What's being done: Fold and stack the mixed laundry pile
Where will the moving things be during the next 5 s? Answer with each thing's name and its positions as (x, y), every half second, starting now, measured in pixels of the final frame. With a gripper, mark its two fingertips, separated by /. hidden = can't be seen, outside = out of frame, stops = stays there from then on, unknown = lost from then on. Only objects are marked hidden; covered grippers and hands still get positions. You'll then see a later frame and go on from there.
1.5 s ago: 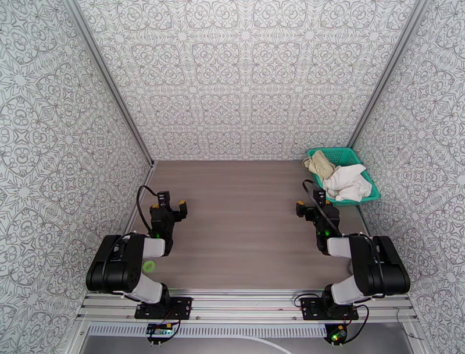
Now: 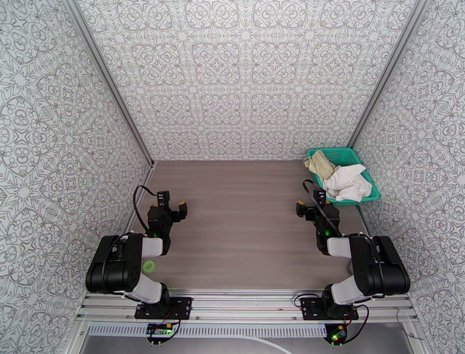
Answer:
white t-shirt: (347, 184) (347, 184) (347, 184) (345, 184) (344, 175) (301, 158) (270, 190) (259, 207) (257, 205) (254, 195) (249, 174)
left gripper: (155, 204)/(182, 201) (189, 196)/(209, 202) (222, 188)/(235, 202) (231, 192)/(241, 208) (231, 194)/(241, 210) (227, 193)/(237, 209) (215, 194)/(228, 205) (217, 203)/(231, 213) (226, 205)/(233, 211) (225, 189)/(226, 192) (213, 159)/(215, 161)
right gripper: (299, 202)/(327, 201) (320, 186)/(341, 190) (342, 171)/(354, 179) (343, 182)/(348, 185) (339, 164)/(341, 166) (301, 133)/(303, 137) (259, 167)/(265, 167) (273, 205)/(285, 207) (285, 211)/(292, 213) (279, 192)/(281, 194) (281, 161)/(282, 163)

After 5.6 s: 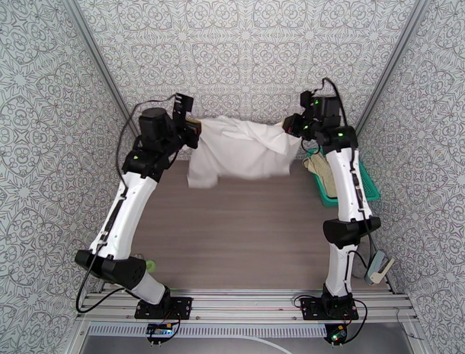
white t-shirt: (243, 148) (243, 181) (243, 214) (243, 214) (244, 217) (244, 221) (244, 221) (244, 221) (243, 214) (229, 163) (196, 191)
left gripper: (199, 122)/(201, 124) (193, 162)/(202, 165) (186, 203)/(204, 205) (179, 186)/(193, 185) (181, 190)/(195, 188) (184, 187)/(197, 185) (189, 182)/(200, 180) (196, 181)/(199, 181) (193, 155)/(195, 157) (154, 124)/(157, 128) (89, 136)/(95, 140)
right gripper: (282, 123)/(283, 125) (283, 161)/(292, 162) (284, 198)/(300, 198) (272, 180)/(285, 180) (282, 204)/(289, 205) (289, 207)/(300, 210) (286, 188)/(296, 190) (283, 184)/(287, 185) (285, 173)/(287, 175) (315, 130)/(316, 132) (378, 122)/(375, 127)

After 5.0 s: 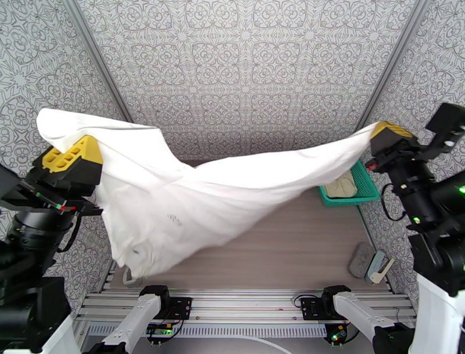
white t-shirt: (196, 191) (232, 198) (236, 201) (231, 207) (231, 207) (231, 207) (231, 207) (235, 200) (241, 191) (235, 181) (226, 170)
left gripper: (89, 136)/(94, 140) (149, 113)/(152, 116) (180, 137)/(189, 135) (178, 160)/(192, 156) (173, 176)/(188, 172) (174, 212)/(190, 207) (179, 245)/(195, 238) (179, 228)/(189, 225) (177, 195)/(180, 197) (167, 152)/(170, 155) (155, 103)/(157, 106)
right gripper: (379, 122)/(375, 127) (338, 118)/(337, 121) (293, 145)/(299, 147) (285, 164)/(296, 165) (293, 177)/(306, 177) (299, 203)/(312, 206) (296, 215)/(306, 222) (302, 207)/(308, 213) (311, 193)/(312, 196) (310, 163)/(311, 166) (306, 126)/(307, 129)

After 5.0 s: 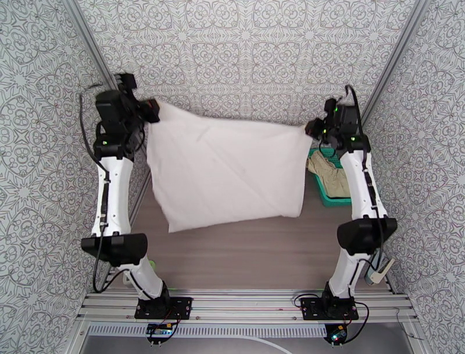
white t-shirt: (226, 170) (219, 148) (229, 186) (230, 207) stops
left gripper: (155, 103)/(157, 106) (149, 125)/(151, 127) (164, 194)/(170, 195) (171, 217)/(186, 214) (190, 219)/(206, 217) (186, 241)/(201, 236) (179, 237)/(195, 232) (179, 247)/(192, 244) (182, 263)/(190, 260) (181, 273)/(190, 267) (176, 273)/(192, 261)
right gripper: (306, 126)/(307, 129) (310, 130)/(310, 133) (303, 195)/(308, 198) (297, 217)/(309, 220) (287, 216)/(300, 221) (291, 227)/(303, 233) (296, 225)/(308, 231) (299, 228)/(308, 234) (302, 232)/(307, 237) (303, 235)/(308, 241) (303, 233)/(312, 243)

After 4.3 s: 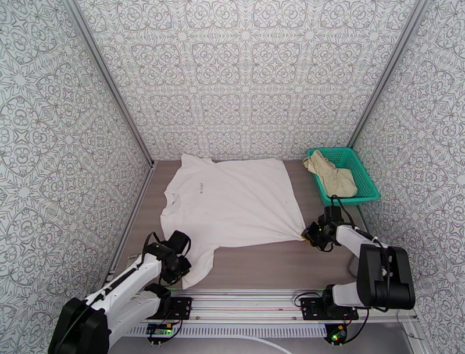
white t-shirt: (230, 208) (230, 208) (231, 208) (231, 208) (231, 208) (232, 209) (233, 210) (233, 210) (233, 208) (235, 200) (235, 198)
left gripper: (183, 272)/(189, 270) (178, 273)/(191, 264) (173, 274)/(193, 258) (177, 273)/(197, 257) (184, 270)/(197, 260) (186, 264)/(190, 262) (181, 259)/(184, 256) (179, 254)/(183, 252) (180, 245)/(184, 242) (179, 219)/(182, 216) (181, 206)/(184, 204)
right gripper: (303, 235)/(306, 240) (303, 234)/(310, 242) (302, 232)/(314, 244) (303, 231)/(316, 243) (306, 232)/(313, 240) (307, 235)/(313, 241) (307, 237)/(318, 249) (306, 242)/(317, 254) (307, 230)/(310, 234) (302, 212)/(304, 215) (298, 205)/(301, 208)

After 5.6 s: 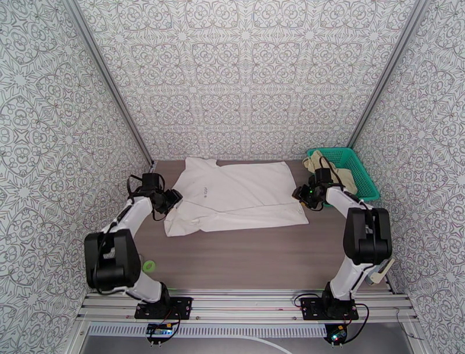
left gripper: (173, 208)/(182, 197) (186, 224)/(201, 214) (197, 214)/(203, 210) (193, 214)/(200, 209) (185, 217)/(195, 210) (177, 219)/(190, 211) (174, 226)/(182, 220) (173, 230)/(177, 227) (180, 224)/(187, 220) (186, 219)/(197, 214) (191, 214)/(205, 208)
right gripper: (293, 195)/(303, 205) (280, 203)/(292, 210) (280, 206)/(292, 212) (285, 208)/(297, 215) (291, 212)/(303, 219) (297, 215)/(309, 223) (299, 217)/(306, 222) (299, 218)/(302, 221) (293, 214)/(299, 217) (286, 210)/(296, 214) (281, 207)/(293, 211)

